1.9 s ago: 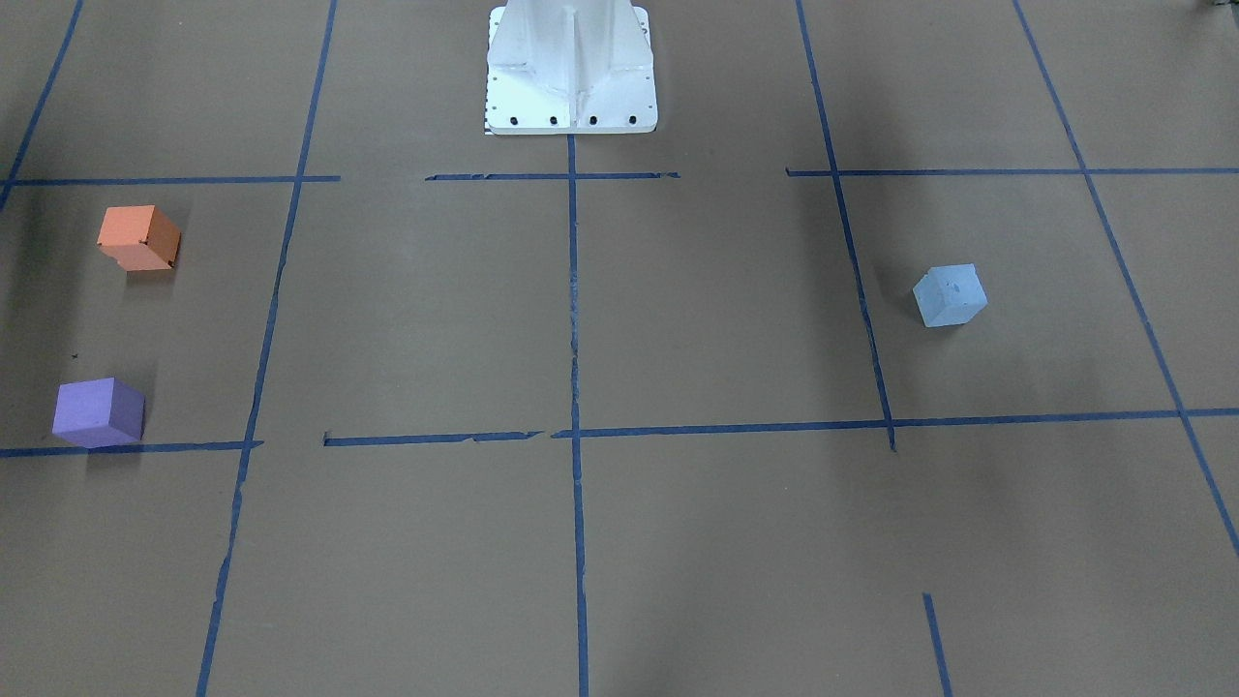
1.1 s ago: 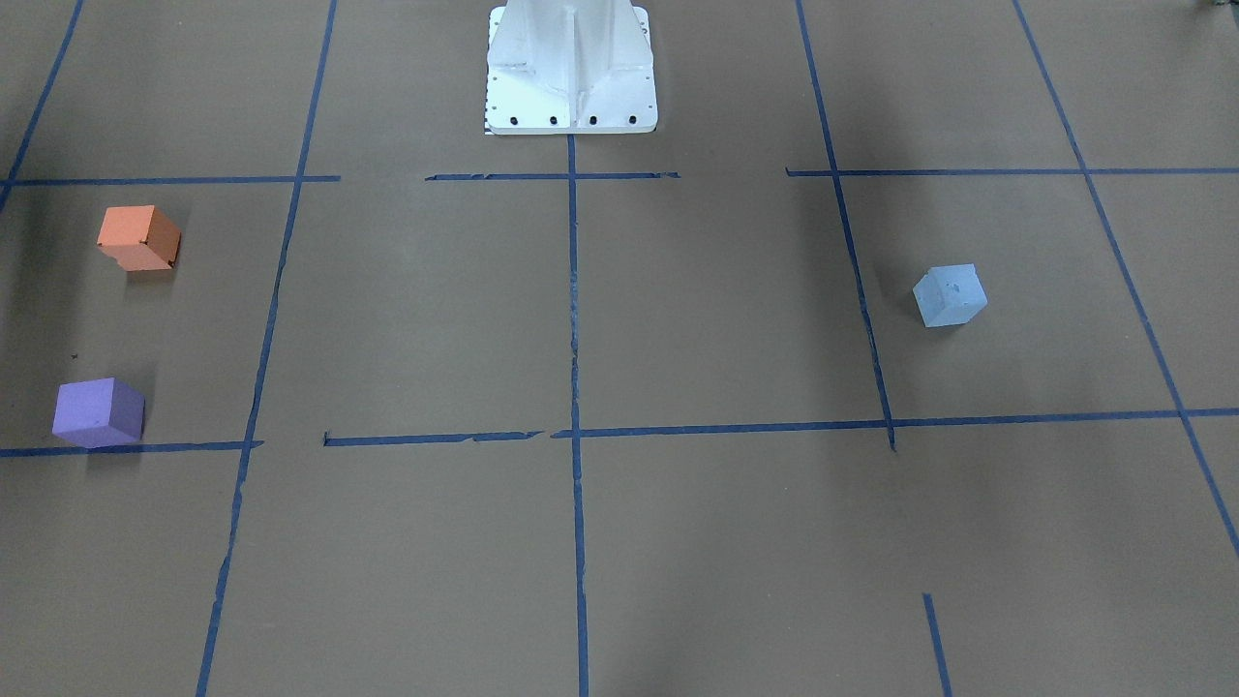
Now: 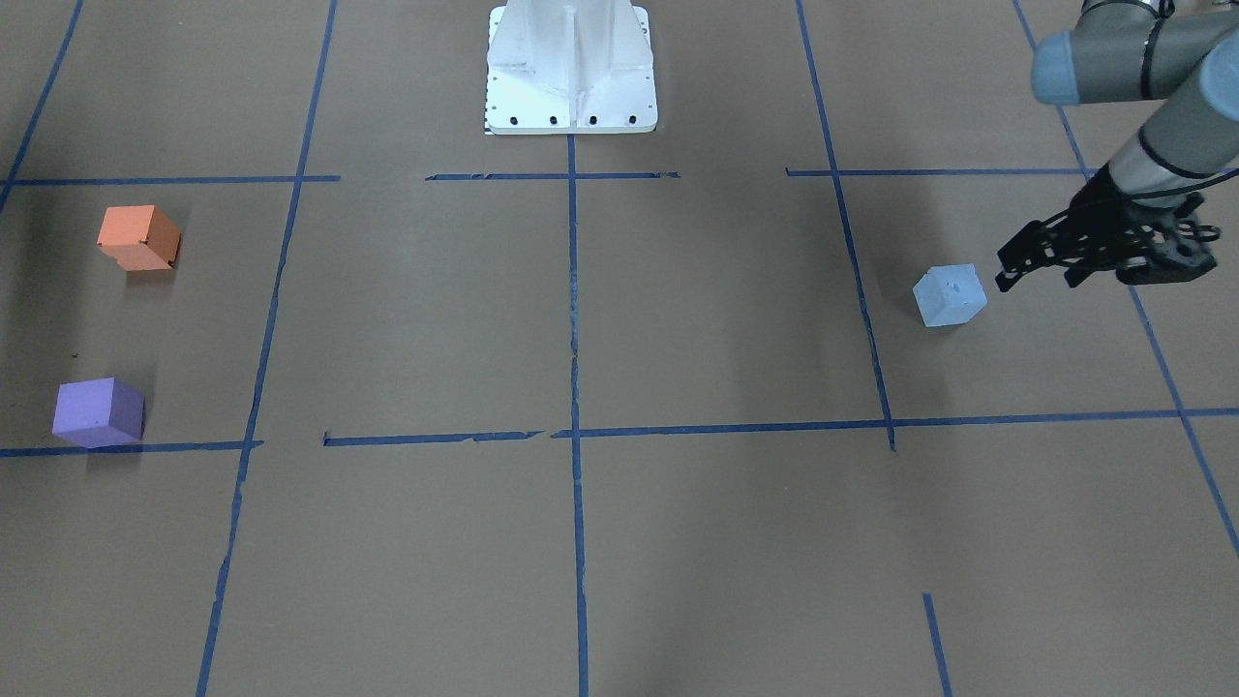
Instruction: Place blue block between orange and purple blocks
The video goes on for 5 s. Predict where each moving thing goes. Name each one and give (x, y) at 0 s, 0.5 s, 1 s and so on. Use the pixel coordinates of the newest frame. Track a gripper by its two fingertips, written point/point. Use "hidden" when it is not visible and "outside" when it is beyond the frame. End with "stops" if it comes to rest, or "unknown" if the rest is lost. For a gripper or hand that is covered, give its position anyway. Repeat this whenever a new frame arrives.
light blue block: (949, 296) (949, 296) (940, 297) (839, 305) (737, 314) (639, 321) (609, 315) (579, 309) stops
robot's left gripper: (1041, 281)/(978, 287) (994, 280)/(934, 287) (975, 290)/(917, 298) (947, 296)/(912, 299) (836, 322)/(799, 324) (652, 318)/(614, 322) (593, 301)/(552, 304) (631, 303)/(561, 309) (839, 307)/(759, 304) (1117, 309)/(1030, 300) outside/(1178, 247)
robot's right gripper: outside outside outside outside outside outside outside outside outside (45, 316)/outside (356, 298)/(273, 311)

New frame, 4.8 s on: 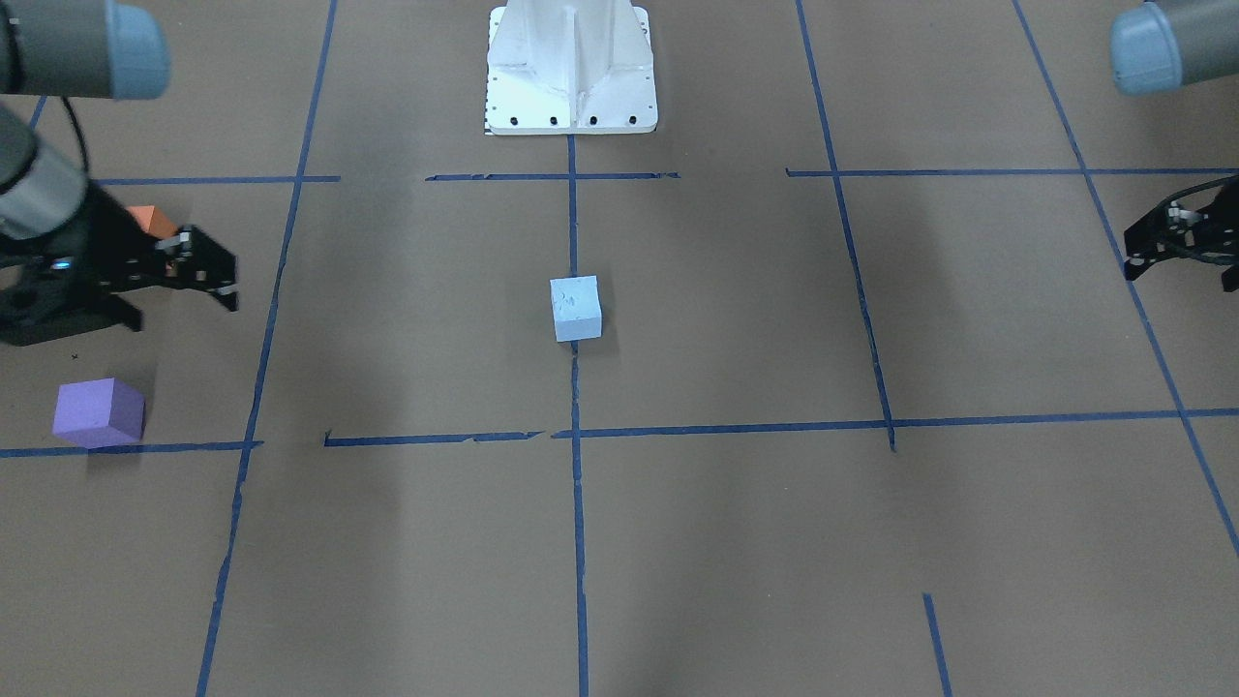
light blue block: (575, 308) (575, 308) (575, 308) (575, 308) (575, 308) (547, 316) (443, 327) (182, 333) (116, 320) stops
robot's left gripper: (1223, 283)/(1134, 272) outside/(1199, 224) stops
robot's right gripper: (232, 307)/(144, 324) (508, 294)/(430, 301) (597, 298)/(525, 301) (612, 307)/(544, 311) (606, 315)/(543, 318) (575, 326)/(535, 328) (409, 339)/(365, 343) (206, 333)/(159, 337) (119, 309)/(75, 312) (127, 328)/(88, 330) (155, 326)/(101, 331)

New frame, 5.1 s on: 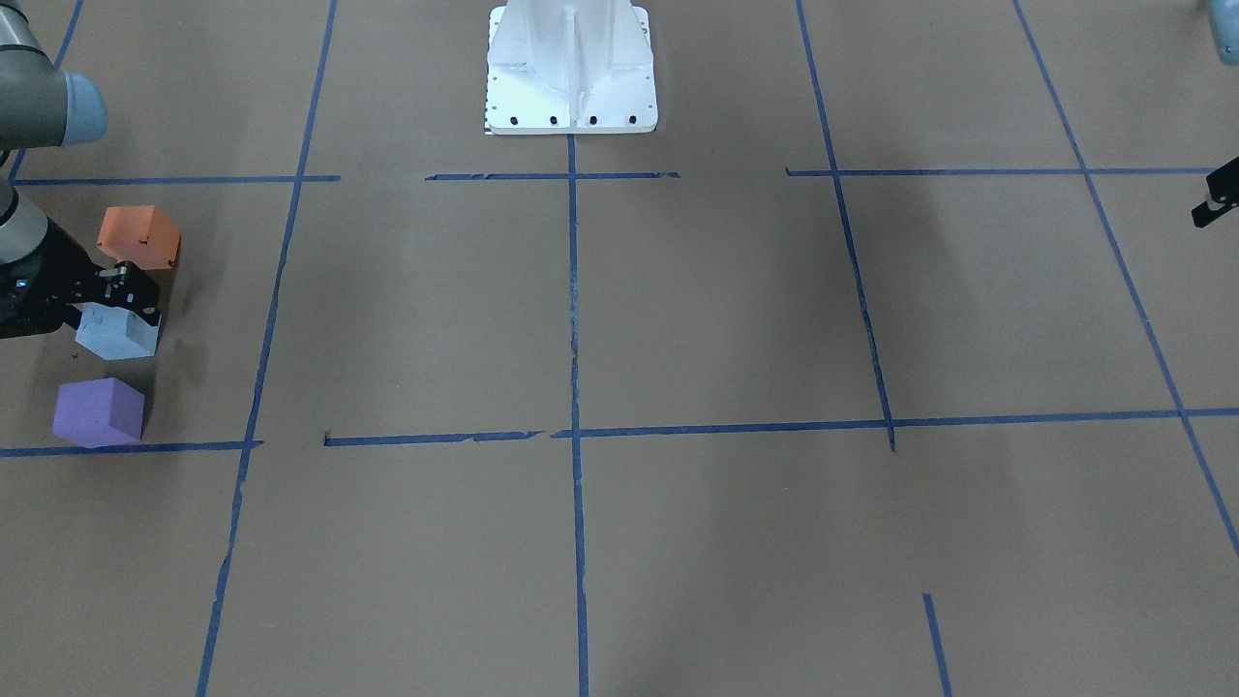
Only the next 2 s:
robot's left gripper: outside/(1200, 221) outside/(1200, 221) outside/(1201, 217) outside/(1224, 188) outside/(1231, 186)
robot's right gripper: (158, 324)/(98, 330) (70, 317)/outside outside outside outside

